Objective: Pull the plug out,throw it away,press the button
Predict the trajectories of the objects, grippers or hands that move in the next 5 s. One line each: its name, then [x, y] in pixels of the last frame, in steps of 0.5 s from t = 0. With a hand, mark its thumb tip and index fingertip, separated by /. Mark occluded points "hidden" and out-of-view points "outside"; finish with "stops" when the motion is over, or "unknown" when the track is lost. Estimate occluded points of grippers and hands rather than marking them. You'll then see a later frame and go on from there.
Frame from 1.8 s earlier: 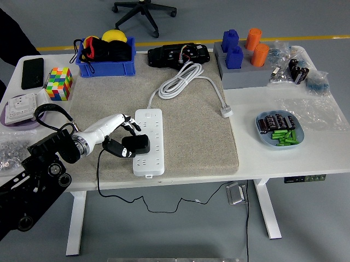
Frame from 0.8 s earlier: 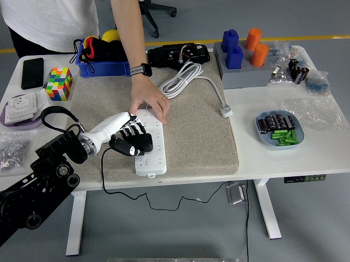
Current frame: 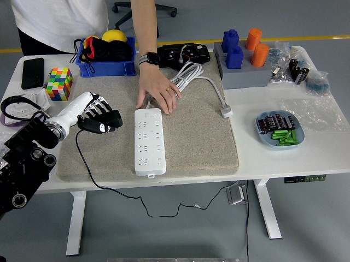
black power adapter plug: [108, 121] [104, 127] [99, 130] [95, 130] [95, 130] hidden hidden hidden [95, 130] stops
white and black robot hand: [114, 129]/[112, 110] [109, 131]/[107, 108] [112, 127]/[110, 96] [124, 119]/[124, 95] [136, 111]/[142, 105] [139, 109]/[147, 111] [141, 111]/[148, 114] [140, 107]/[148, 108] [122, 88]/[132, 88] [93, 78]/[96, 65] [74, 85]/[66, 60]
human hand with wristwatch on the right: [138, 108]/[167, 114] [145, 106]/[164, 114] [145, 106]/[164, 114] [145, 106]/[164, 114] [145, 106]/[164, 114] [145, 106]/[164, 114] [145, 106]/[164, 114] [145, 106]/[164, 114] [131, 60]/[146, 64] outside outside
human hand on the left: outside [5, 36]/[0, 43] [4, 36]/[0, 43] [6, 37]/[0, 45] [9, 39]/[0, 48] [8, 41]/[0, 48] [9, 43]/[0, 49] [10, 42]/[1, 50] outside [14, 23]/[10, 29] outside

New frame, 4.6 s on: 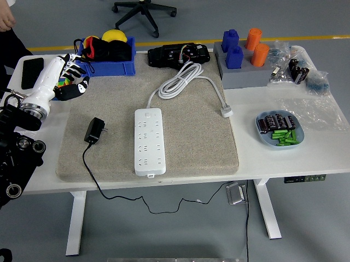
white and black robot hand: [87, 77]/[87, 61] [71, 86]/[60, 60] [73, 91]/[63, 65] [72, 93]/[63, 67] [72, 91]/[63, 66] [73, 89]/[63, 64] [73, 87]/[64, 62] stops

